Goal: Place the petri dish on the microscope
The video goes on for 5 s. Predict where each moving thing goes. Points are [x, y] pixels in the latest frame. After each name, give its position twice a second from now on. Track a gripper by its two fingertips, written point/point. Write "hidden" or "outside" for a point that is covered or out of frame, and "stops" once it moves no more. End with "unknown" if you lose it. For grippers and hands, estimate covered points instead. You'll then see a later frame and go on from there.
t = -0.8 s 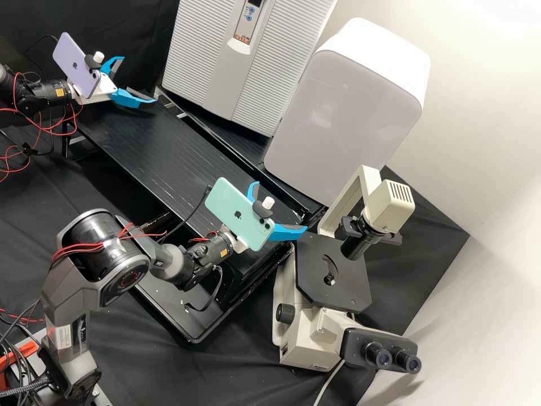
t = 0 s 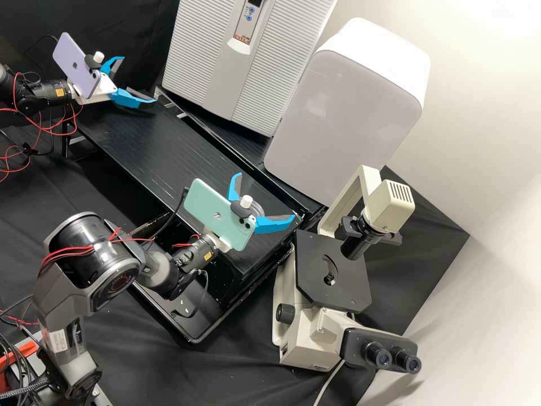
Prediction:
clear petri dish: [244, 213] [244, 213] [244, 213] [244, 213] [243, 212] [247, 212] [269, 223] [297, 242] [326, 262] [328, 265] [329, 268]
right gripper: [241, 173]/[295, 216] [234, 178]/[287, 218] [227, 183]/[279, 220] [221, 188]/[270, 222] [224, 189]/[269, 219] [232, 191]/[271, 218] [257, 200]/[294, 234] [289, 217]/[321, 255] [320, 236]/[349, 276] [312, 237]/[345, 283] [305, 237]/[340, 289]

